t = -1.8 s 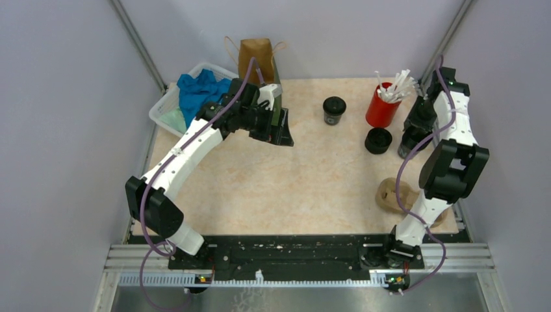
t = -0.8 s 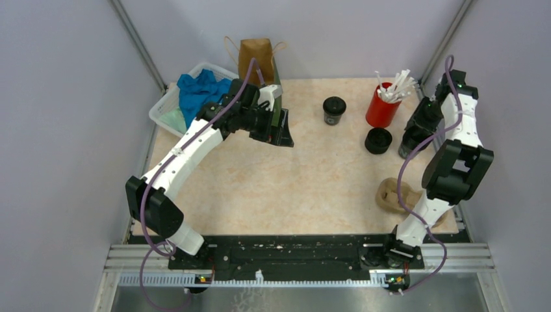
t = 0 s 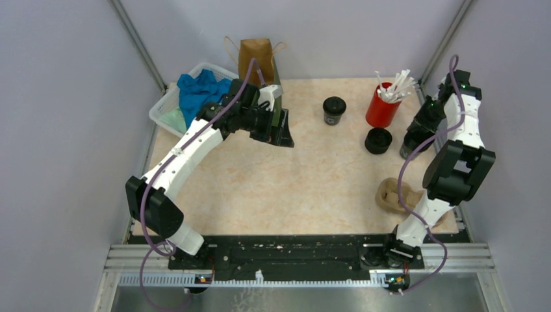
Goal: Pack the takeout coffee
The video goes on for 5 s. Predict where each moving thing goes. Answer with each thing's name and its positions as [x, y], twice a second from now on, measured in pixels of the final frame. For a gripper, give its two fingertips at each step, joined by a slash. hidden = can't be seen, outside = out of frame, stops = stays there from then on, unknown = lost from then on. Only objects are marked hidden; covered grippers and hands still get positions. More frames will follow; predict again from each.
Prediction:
dark translucent coffee cup: [418, 140] [418, 138] [421, 135] [423, 123] [393, 134] [329, 170] [310, 182] [304, 184] stops
robot's left gripper: [274, 140]/[293, 144] [275, 140]/[293, 144] [275, 140]/[293, 145] [275, 140]/[294, 145] [273, 134]/[292, 137] [246, 133]/[269, 132] [243, 135]/[267, 134] [244, 134]/[267, 134] [246, 135]/[269, 136] stops
robot's right gripper: [409, 130]/[410, 131] [413, 129]/[414, 129] [416, 124]/[417, 124] [418, 115]/[418, 116] [392, 107]/[393, 107] [312, 169]/[313, 169] [303, 179]/[305, 177] [293, 163]/[305, 158] [364, 141]/[378, 144] [364, 137]/[372, 138] [367, 137]/[370, 138]

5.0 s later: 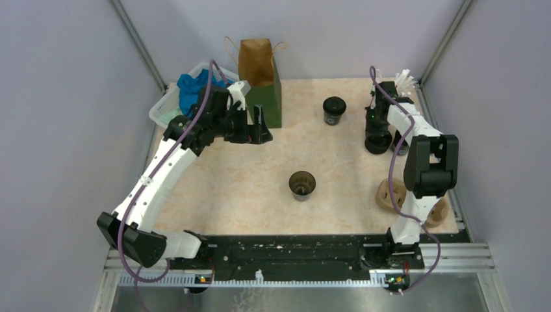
black cup lid: [379, 138] [380, 136] [365, 124] [302, 124] [284, 121] [285, 122] [285, 120] [303, 150] [299, 179] [301, 182] [301, 183]
robot's left gripper: [249, 136]/[271, 137] [249, 136]/[271, 137] [259, 136]/[279, 135] [280, 133]/[290, 121] [278, 127]/[284, 116] [280, 126]/[286, 114] [279, 123]/[286, 113] [299, 156]/[318, 159] [289, 171]/[307, 181] [292, 175]/[309, 186] [295, 175]/[312, 185]
robot's right gripper: [367, 137]/[370, 138] [369, 134]/[371, 134] [358, 122]/[360, 122] [288, 118]/[288, 119] [286, 113]/[285, 114] [285, 112]/[284, 113] [287, 109]/[285, 114] [333, 141]/[349, 149] [339, 164]/[357, 170] stops

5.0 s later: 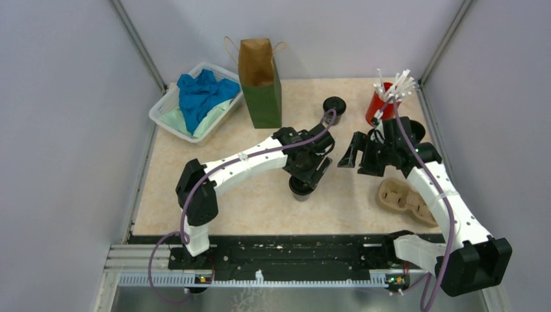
robot's left gripper: [295, 175]/[312, 186] [293, 176]/[310, 186] [291, 174]/[311, 188] [279, 171]/[300, 176] [282, 183]/[293, 181] [286, 185]/[297, 182] [290, 187]/[299, 185] stops
robot's right gripper: [339, 164]/[358, 171] [339, 167]/[357, 173] [338, 168]/[356, 174] [317, 178]/[329, 184] [312, 181]/[320, 186] [309, 183]/[315, 186] [308, 182]/[313, 185] [311, 182]/[317, 189] [313, 181]/[316, 185] [312, 181]/[315, 187] [303, 167]/[310, 174]

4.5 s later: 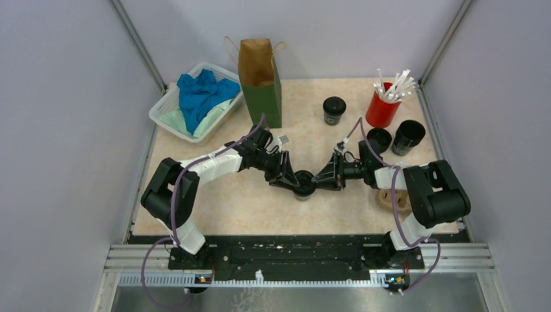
robot's right gripper: [312, 181]/[315, 187] [303, 167]/[310, 174] [303, 173]/[309, 179] [303, 172]/[311, 180] [306, 171]/[314, 179] [310, 182]/[315, 189] [313, 178]/[322, 183] [311, 181]/[314, 184] [311, 179]/[318, 184] [309, 176]/[313, 179] [310, 175]/[320, 181]

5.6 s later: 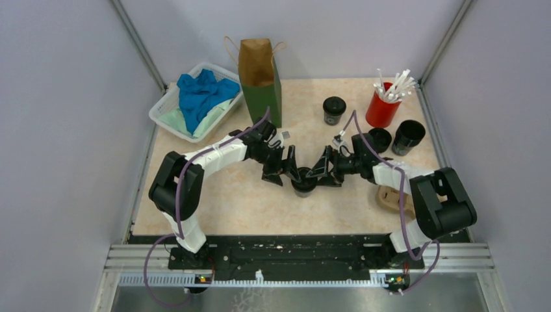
dark translucent coffee cup: [303, 183] [304, 181] [304, 181] [304, 182] [305, 182] [306, 179] [306, 179] [306, 179] [307, 176] [324, 153] [340, 128]
black cup lid: [304, 179] [304, 178] [304, 178] [304, 178] [305, 178] [306, 176] [306, 176] [306, 176] [307, 172] [324, 148] [341, 123]
robot's left gripper: [283, 184]/[300, 181] [281, 170]/[299, 165] [285, 174]/[300, 169] [287, 176]/[299, 172] [290, 176]/[300, 172] [286, 170]/[302, 166] [258, 148]/[279, 146] [243, 145]/[266, 143] [243, 145]/[266, 143] [242, 136]/[266, 136] [243, 136]/[267, 137]
robot's right gripper: [306, 176]/[315, 183] [307, 176]/[318, 184] [305, 182]/[317, 191] [305, 188]/[312, 196] [307, 188]/[313, 196] [309, 172]/[323, 180] [294, 165]/[317, 160] [297, 179]/[317, 169] [298, 180]/[316, 171] [323, 145]/[340, 142] [331, 123]/[352, 123]

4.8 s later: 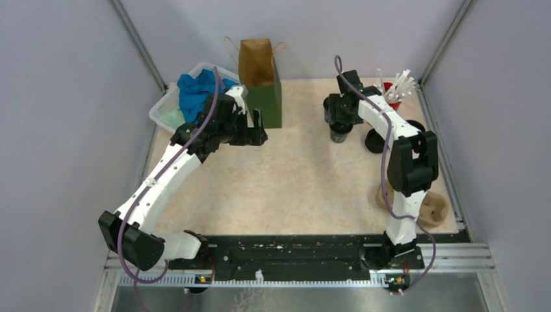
robot's left gripper: [242, 136]/[266, 136] [244, 136]/[267, 137] [241, 121]/[265, 116] [225, 82]/[249, 73] [218, 67]/[241, 60] [221, 77]/[243, 69] [221, 77]/[243, 71] [224, 77]/[246, 72] [226, 78]/[248, 72] [228, 78]/[251, 73] [231, 80]/[253, 75]
robot's right gripper: [333, 124]/[350, 124] [329, 124]/[353, 123] [341, 136]/[367, 137] [344, 164]/[368, 168] [343, 156]/[369, 162] [371, 177]/[386, 185] [378, 184]/[385, 188] [379, 185]/[388, 191] [381, 190]/[386, 194] stops

